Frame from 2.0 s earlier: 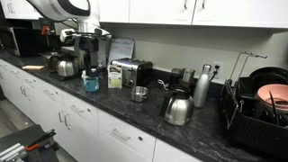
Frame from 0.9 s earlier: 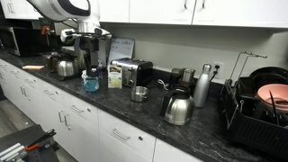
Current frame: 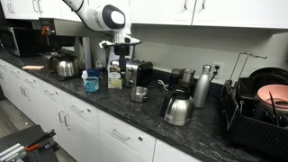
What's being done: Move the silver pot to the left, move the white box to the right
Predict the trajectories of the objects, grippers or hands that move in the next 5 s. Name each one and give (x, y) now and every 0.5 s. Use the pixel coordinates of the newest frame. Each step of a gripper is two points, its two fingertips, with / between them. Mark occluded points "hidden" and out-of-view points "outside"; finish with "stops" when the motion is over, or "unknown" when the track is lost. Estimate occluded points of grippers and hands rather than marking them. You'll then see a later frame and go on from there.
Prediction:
small silver pot: (140, 94) (140, 94) (140, 94) (140, 94) (140, 94) (140, 94) (140, 94) (138, 94) (139, 93) (137, 86) (125, 84)
gripper: (123, 78)/(122, 74) (122, 77)/(121, 74) (125, 84)/(128, 80) (127, 88)/(133, 85) (126, 92)/(134, 90) (126, 97)/(134, 95) (129, 98)/(133, 97) (131, 97)/(132, 97) (133, 94)/(133, 94) (131, 87)/(131, 87) (122, 85)/(123, 85)

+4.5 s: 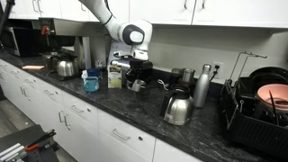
small silver pot: (136, 85) (125, 84) (113, 82) (106, 85) (103, 90) (102, 92) stops
gripper: (131, 87)/(131, 87) (122, 85)/(122, 85) (109, 83)/(110, 83) (106, 87)/(106, 86) (104, 93)/(103, 92) (103, 96)/(103, 95) (105, 96)/(104, 92) (114, 86)/(113, 80) (114, 85)/(112, 79) (116, 78)/(114, 72) (117, 66)/(115, 61)

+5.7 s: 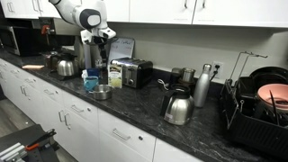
white food box: (115, 76) (115, 76) (115, 76) (115, 76) (115, 77) (117, 77) (119, 77) (123, 77) (130, 76) (136, 75) (139, 79)
gripper: (105, 63)/(102, 56) (106, 66)/(103, 60) (112, 69)/(109, 63) (116, 72)/(113, 67) (115, 72)/(113, 68) (115, 72)/(115, 71) (117, 72)/(117, 72) (123, 73)/(123, 73) (127, 73)/(127, 73) (134, 70)/(134, 69) (142, 74)/(142, 73)

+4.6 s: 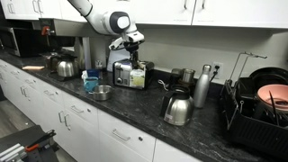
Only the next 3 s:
white food box: (138, 75) (140, 80) (142, 84) (144, 89) stops
gripper: (137, 68)/(137, 68) (142, 77)/(143, 76) (143, 82)/(143, 82) (141, 83)/(144, 81) (139, 83)/(144, 80) (139, 82)/(145, 79) (137, 71)/(143, 67)

